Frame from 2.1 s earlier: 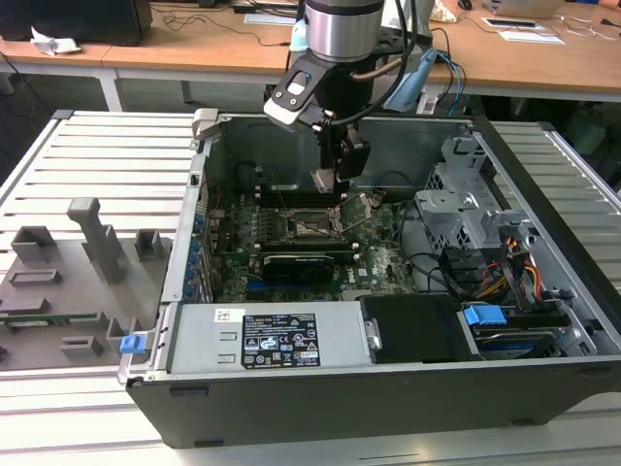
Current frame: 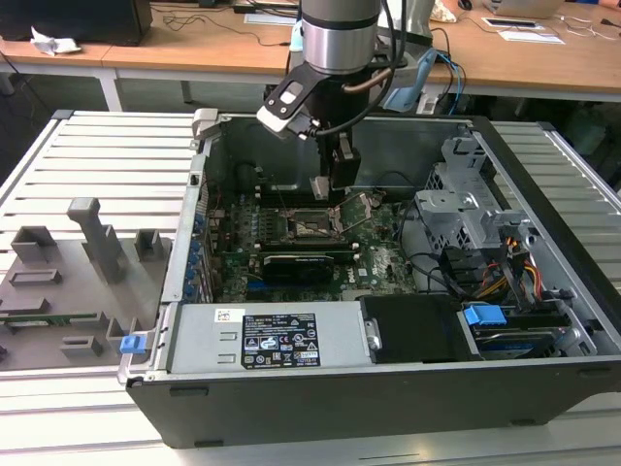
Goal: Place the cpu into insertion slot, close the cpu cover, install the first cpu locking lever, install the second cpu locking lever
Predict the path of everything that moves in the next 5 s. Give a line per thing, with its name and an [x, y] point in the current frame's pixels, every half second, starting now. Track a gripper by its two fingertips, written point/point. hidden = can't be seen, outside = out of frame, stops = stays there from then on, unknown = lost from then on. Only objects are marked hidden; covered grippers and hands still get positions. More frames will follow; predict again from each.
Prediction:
silver CPU chip: [324, 187] [324, 188] [323, 189] [323, 190] [323, 191] [323, 192] [322, 193] [322, 194] [321, 195] [321, 197] [320, 200]
gripper: [335, 200]/[328, 180] [335, 202]/[328, 181] [335, 202]/[328, 182] [334, 203]/[327, 183] [334, 205]/[327, 184] [334, 205]/[327, 185] [334, 206]/[327, 186] [333, 207]/[326, 187] [331, 208]/[325, 187] [331, 209]/[325, 189] [329, 213]/[325, 192]

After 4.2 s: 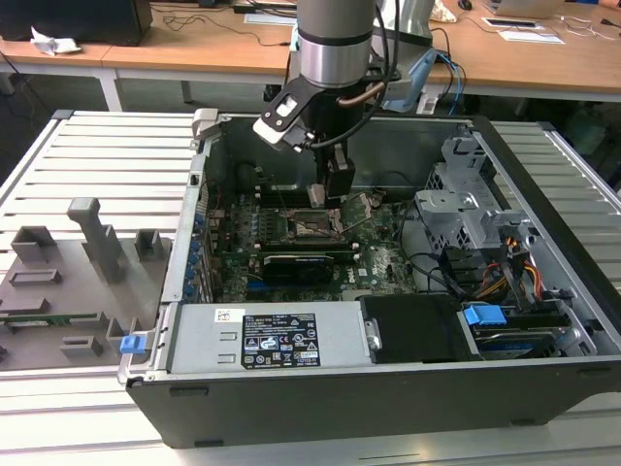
silver CPU chip: [321, 195] [320, 198] [320, 202] [319, 205] [318, 208] [317, 210] [317, 213] [316, 215] stops
gripper: [331, 208]/[324, 188] [330, 210]/[325, 189] [327, 219]/[323, 198] [325, 221]/[321, 201] [324, 222]/[320, 202] [322, 225]/[318, 205] [321, 226]/[317, 206] [320, 229]/[317, 209] [318, 229]/[315, 209] stops

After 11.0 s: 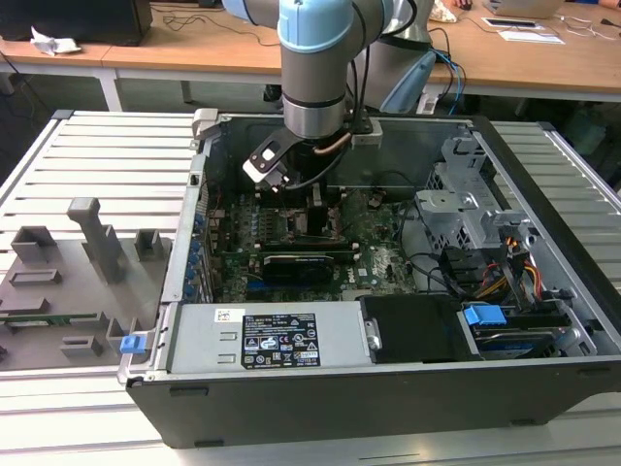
gripper: [315, 236]/[312, 213] [314, 230]/[313, 216] [314, 224]/[313, 221] [314, 221]/[314, 221] [314, 219]/[314, 219] [314, 218]/[314, 218] [314, 214]/[314, 214] [315, 207]/[315, 207] [320, 200]/[320, 200] [324, 200]/[324, 200] [325, 198]/[325, 198]

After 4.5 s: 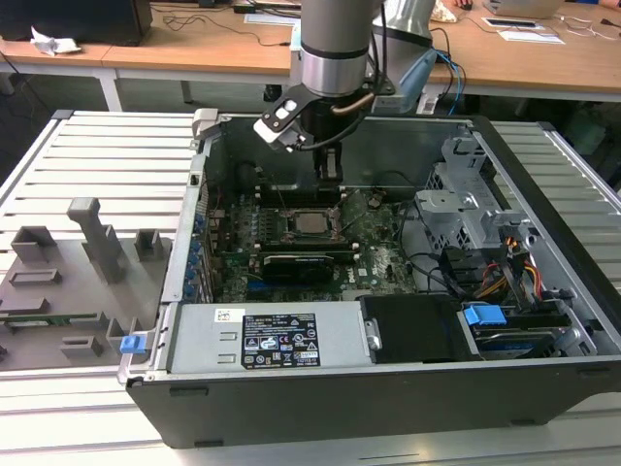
gripper: [324, 200]/[324, 200] [325, 198]/[325, 198] [331, 197]/[331, 197] [344, 197]/[344, 196] [355, 196]/[355, 196] [367, 196]/[367, 196] [376, 196]/[376, 196] [377, 202]/[377, 201] [370, 204]/[370, 204] stops

